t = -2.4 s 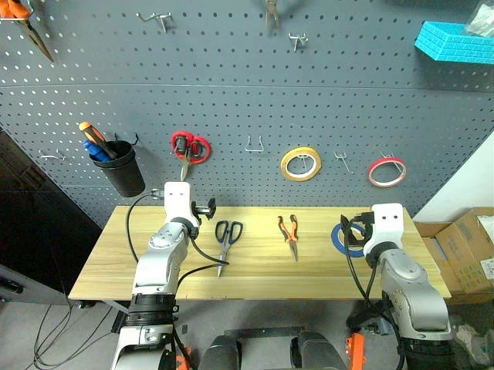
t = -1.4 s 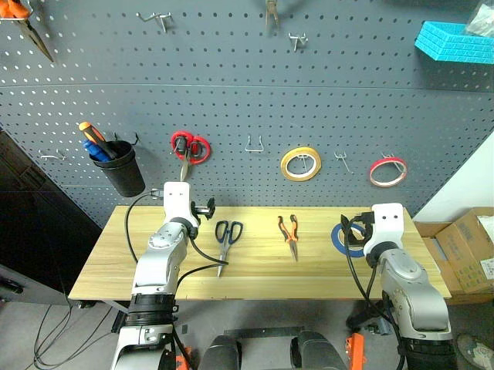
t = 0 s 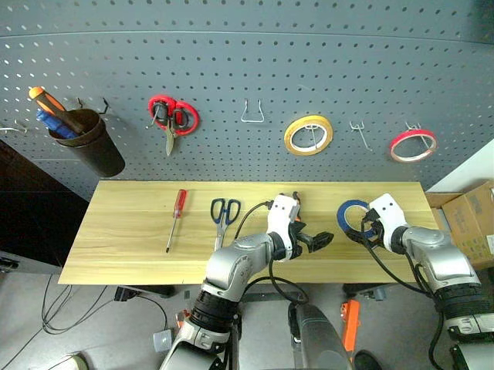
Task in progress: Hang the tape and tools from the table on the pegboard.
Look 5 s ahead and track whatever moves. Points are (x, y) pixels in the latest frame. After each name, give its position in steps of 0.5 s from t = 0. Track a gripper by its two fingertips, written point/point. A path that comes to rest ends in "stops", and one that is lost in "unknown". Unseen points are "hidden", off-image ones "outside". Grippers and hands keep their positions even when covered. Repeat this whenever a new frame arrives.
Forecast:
blue tape roll: (356, 217) (358, 215) (357, 215) (361, 218) (390, 205) (418, 166) (429, 144) (419, 145) (399, 154) (382, 157) (369, 148)
left gripper: (306, 224)/(333, 235) (303, 229)/(331, 240) (299, 230)/(327, 241) (300, 229)/(328, 240) (314, 208)/(343, 221) (328, 178)/(360, 189) (338, 171)/(370, 181) (340, 171)/(372, 181) (335, 168)/(368, 178) (318, 173)/(350, 180) (316, 172)/(348, 180)
right gripper: (345, 232)/(367, 217) (333, 234)/(356, 215) (339, 229)/(359, 211) (352, 230)/(362, 221) (375, 227)/(383, 218) (389, 189)/(399, 178) (394, 164)/(405, 154) (385, 166)/(395, 156) (367, 175)/(377, 165) (349, 176)/(360, 169) (340, 168)/(351, 161)

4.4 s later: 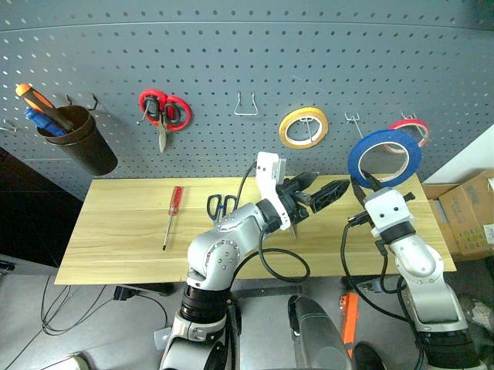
blue tape roll: (384, 159) (371, 150) (357, 142) (349, 139) (354, 140) (360, 141) (361, 140) (363, 140) (361, 140) stops
orange-handled pliers: (290, 210) (290, 210) (290, 210) (289, 210) (291, 209) (294, 210) (293, 209) (294, 208) (299, 205) (297, 165) (280, 104)
left gripper: (319, 173)/(350, 180) (317, 172)/(348, 180) (317, 171)/(348, 179) (295, 187)/(325, 194) (255, 215)/(284, 221) (226, 232)/(255, 236) (225, 232)/(254, 236) (226, 230)/(256, 234) (241, 216)/(270, 219) (252, 195)/(278, 196) (250, 185)/(276, 183)
right gripper: (350, 178)/(362, 170) (342, 170)/(353, 163) (334, 167)/(354, 155) (326, 204)/(353, 187) (305, 220)/(332, 206) (280, 214)/(306, 203) (286, 216)/(303, 209) (291, 217)/(302, 212) (297, 214)/(308, 208) (290, 177)/(306, 167) (272, 118)/(292, 104)

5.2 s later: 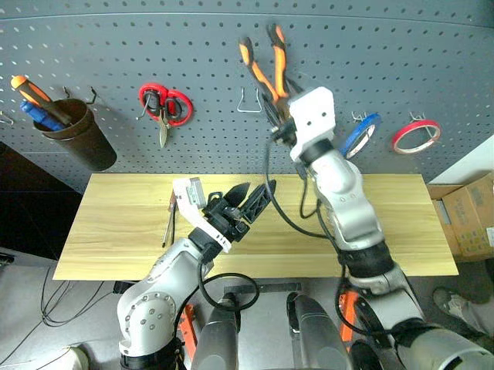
orange-handled pliers: (272, 79) (262, 51) (253, 37) (250, 56) (259, 81) (262, 86) (262, 89) (254, 90) (254, 88) (256, 86) (256, 85)
left gripper: (250, 182)/(276, 180) (249, 179)/(275, 177) (244, 181)/(270, 178) (241, 185)/(268, 181) (240, 186)/(266, 181) (238, 188)/(264, 185) (232, 195)/(263, 195) (217, 208)/(249, 208) (208, 215)/(239, 215) (202, 224)/(231, 225) (203, 222)/(231, 222)
right gripper: (263, 94)/(285, 79) (250, 62)/(274, 50) (237, 42)/(266, 33) (237, 64)/(264, 56) (233, 94)/(273, 82) (236, 123)/(274, 104) (248, 173)/(276, 144) (253, 211)/(270, 174) (259, 224)/(271, 186) (266, 234)/(275, 195) (269, 236)/(278, 198)

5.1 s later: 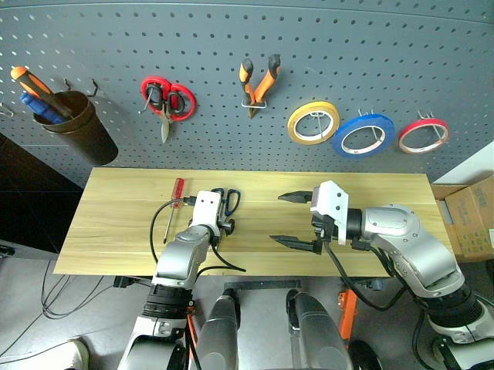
blue tape roll: (364, 136) (364, 135) (367, 136) (371, 139) (373, 145) (370, 150) stops
orange-handled pliers: (256, 85) (255, 85) (256, 85) (265, 88) (274, 95) (273, 103) stops
blue-handled scissors: (222, 214) (216, 207) (221, 206) (217, 182) (204, 159) (187, 145) (182, 136) (191, 134) (193, 135) (189, 137) (186, 136)
red-handled screwdriver: (173, 209) (171, 210) (172, 209) (178, 208) (183, 207) hidden (187, 214) hidden hidden hidden (186, 213)
left gripper: (205, 220)/(232, 220) (211, 218)/(216, 219) (215, 218)/(221, 219) (213, 198)/(219, 199) (200, 180)/(207, 181) (184, 168)/(193, 168) (181, 160)/(190, 159) (189, 156)/(202, 155) (183, 156)/(217, 155) (179, 180)/(219, 180) (163, 205)/(200, 205)
right gripper: (269, 236)/(278, 197) (269, 234)/(278, 195) (267, 220)/(281, 186) (262, 178)/(282, 148) (258, 133)/(285, 107) (257, 120)/(288, 93) (258, 121)/(289, 95) (262, 124)/(292, 98) (263, 133)/(293, 107) (258, 166)/(285, 135) (249, 213)/(268, 177)

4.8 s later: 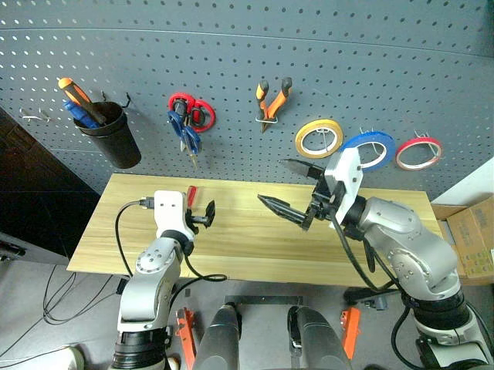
blue tape roll: (367, 151) (369, 151) (373, 143) (370, 137) (367, 135) (366, 135) (372, 141) (377, 148) (377, 152) (374, 152) (368, 151)
orange-handled pliers: (271, 104) (274, 103) (272, 92) (266, 85) (258, 83) (258, 84) (268, 89) (279, 94) (282, 100) (281, 103) (274, 101)
blue-handled scissors: (187, 137) (186, 135) (178, 128) (173, 126) (163, 124) (161, 125) (174, 125) (187, 126) (193, 128) (196, 129) (189, 130)
red-handled screwdriver: (185, 214) (186, 212) (182, 207) (179, 205) (176, 206) (175, 204) (164, 187) (154, 171) (112, 96) (91, 43) (101, 69)
left gripper: (174, 200)/(213, 200) (145, 212)/(181, 213) (162, 203)/(194, 203) (169, 197)/(200, 197) (177, 197)/(185, 198) (174, 195)/(180, 195) (163, 178)/(170, 178) (152, 161)/(160, 161) (109, 87)/(117, 86) (88, 32)/(97, 30) (96, 60)/(104, 59)
right gripper: (257, 195)/(280, 160) (236, 240)/(249, 201) (232, 235)/(243, 197) (241, 238)/(253, 202) (245, 233)/(258, 197) (246, 224)/(260, 190) (244, 194)/(262, 164) (241, 165)/(264, 138) (235, 140)/(261, 116) (231, 132)/(258, 109) (233, 132)/(260, 110)

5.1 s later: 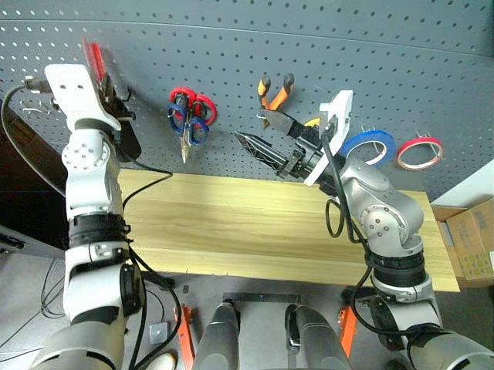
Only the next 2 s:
blue tape roll: (367, 150) (360, 147) (360, 147) (358, 147) (356, 156)
orange-handled pliers: (272, 101) (264, 101) (266, 100) (264, 101) (269, 113)
blue-handled scissors: (187, 130) (181, 132) (183, 130) (184, 131) (192, 140)
red-handled screwdriver: (104, 82) (87, 115) (113, 110) (113, 110) (127, 118)
left gripper: (99, 74)/(107, 72) (82, 110)/(94, 108) (86, 104)/(127, 103) (118, 124)/(168, 124) (160, 200)/(205, 200)
right gripper: (233, 133)/(260, 110) (235, 135)/(263, 113) (236, 136)/(264, 114) (254, 160)/(280, 137) (322, 211)/(359, 205)

